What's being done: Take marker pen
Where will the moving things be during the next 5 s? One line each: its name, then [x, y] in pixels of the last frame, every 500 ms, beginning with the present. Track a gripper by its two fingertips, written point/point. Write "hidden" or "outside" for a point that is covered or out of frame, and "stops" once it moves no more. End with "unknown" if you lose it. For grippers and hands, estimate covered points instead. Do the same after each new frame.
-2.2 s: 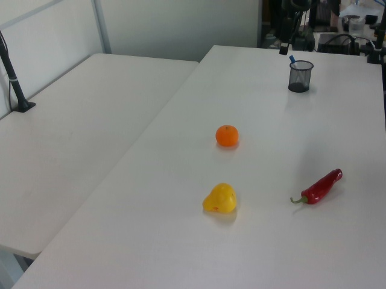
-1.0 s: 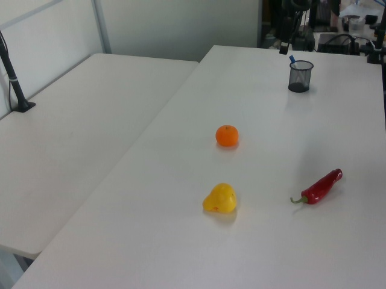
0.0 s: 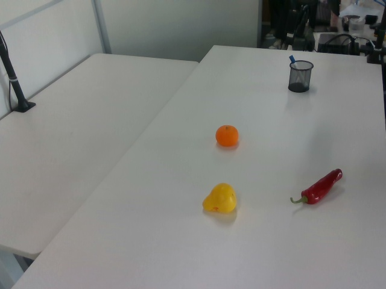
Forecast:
blue and white marker pen: [299, 72] [299, 72] [299, 72] [299, 72] [299, 72] [299, 72] [299, 72] [300, 63] [302, 43] [305, 28] [304, 40]
black robot gripper: [288, 43]/[291, 37] [291, 24]/[295, 19] [291, 32]/[295, 26] [287, 50]/[292, 44] [284, 60]/[290, 54] [287, 62]/[292, 57] [289, 61]/[293, 57] [290, 50]/[293, 48] [293, 29]/[295, 27] [296, 13]/[298, 11] [292, 26]/[294, 24]

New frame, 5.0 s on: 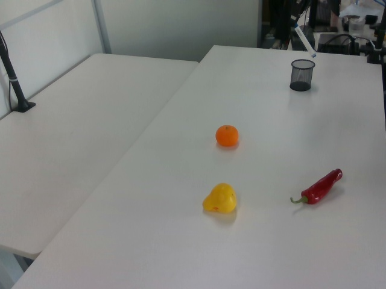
blue and white marker pen: [304, 39] [298, 67] [287, 98] [275, 118] [266, 134] [263, 144] [260, 149] [258, 154] [258, 154] [256, 156] [258, 152]
black robot gripper: [292, 25]/[294, 23] [283, 55]/[285, 53] [270, 88]/[272, 85] [258, 109]/[260, 107] [248, 126]/[250, 123] [245, 136]/[249, 130] [252, 121]/[257, 113] [262, 100]/[268, 90] [283, 67]/[287, 58] [301, 34]/[304, 27] [295, 31]/[298, 24]

